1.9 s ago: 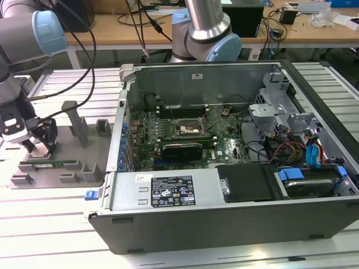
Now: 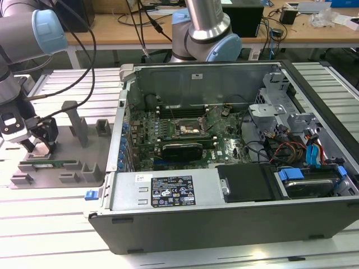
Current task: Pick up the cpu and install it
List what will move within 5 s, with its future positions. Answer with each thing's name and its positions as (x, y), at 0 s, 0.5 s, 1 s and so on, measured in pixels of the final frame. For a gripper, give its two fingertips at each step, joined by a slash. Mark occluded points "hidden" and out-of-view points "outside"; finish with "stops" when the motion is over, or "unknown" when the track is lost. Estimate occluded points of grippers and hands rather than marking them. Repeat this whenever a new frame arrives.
square silver CPU: (40, 150) (40, 149) (39, 149) (39, 148) (35, 144) (32, 140) (29, 136) (26, 132) (24, 127) (21, 123) (17, 118)
gripper: (52, 148)/(32, 148) (52, 148)/(32, 148) (51, 148)/(33, 149) (49, 146)/(32, 147) (47, 142)/(29, 142) (44, 138)/(26, 138) (42, 135)/(24, 135) (40, 130)/(21, 131) (37, 126)/(18, 126) (34, 122)/(15, 122) (31, 116)/(11, 116)

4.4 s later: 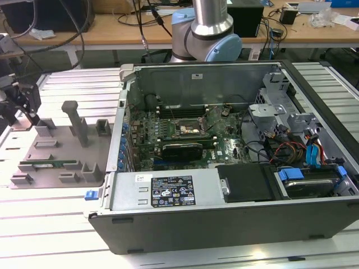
square silver CPU: (21, 124) (18, 119) (15, 114) (10, 108) (6, 99) (2, 92) (1, 87) (0, 78) (0, 75) stops
gripper: (35, 122)/(15, 123) (32, 117)/(12, 118) (28, 111)/(8, 111) (25, 106)/(4, 106) (21, 99)/outside (16, 90)/outside (13, 85)/outside (8, 76)/outside (6, 72)/outside (8, 72)/outside (15, 72)/outside

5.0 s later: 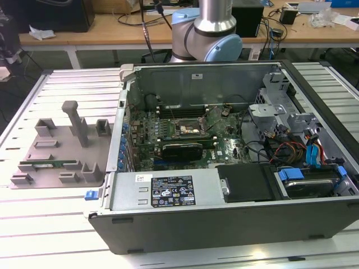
square silver CPU: (1, 74) (8, 74) (16, 73) (24, 73) (31, 73) (40, 73) (49, 72) (58, 72) (65, 72) (70, 71) (80, 71)
gripper: (15, 72)/outside (21, 72)/outside (28, 72)/(4, 72) (35, 72)/(12, 72) (45, 71)/(22, 72) (54, 71)/(31, 72) (66, 71)/(43, 71) (73, 71)/(50, 71) (80, 71)/(56, 71) (86, 71)/(63, 71) (94, 71)/(71, 71)

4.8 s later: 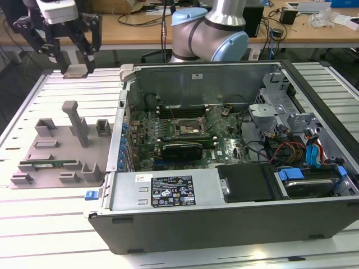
square silver CPU: (76, 71) (86, 71) (97, 70) (109, 70) (123, 70) (136, 70) (148, 70) (158, 72) (168, 76) (172, 78) (175, 81)
gripper: (90, 71)/(67, 71) (101, 70)/(78, 71) (108, 70)/(85, 71) (121, 70)/(98, 71) (134, 70)/(111, 70) (149, 70)/(127, 71) (162, 72)/(140, 72) (172, 74)/(150, 74) (181, 77)/(159, 77) (187, 81)/(166, 81) (189, 81)/(168, 82)

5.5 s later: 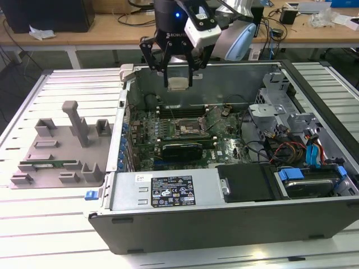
square silver CPU: (178, 84) (179, 87) (181, 90) (182, 92) (183, 95) (184, 98) (186, 102) (188, 106) stops
gripper: (190, 85)/(169, 86) (191, 89)/(171, 89) (191, 91)/(172, 91) (192, 93)/(173, 93) (194, 96)/(176, 96) (195, 99)/(177, 100) (196, 103)/(178, 104) (197, 106)/(180, 107) stops

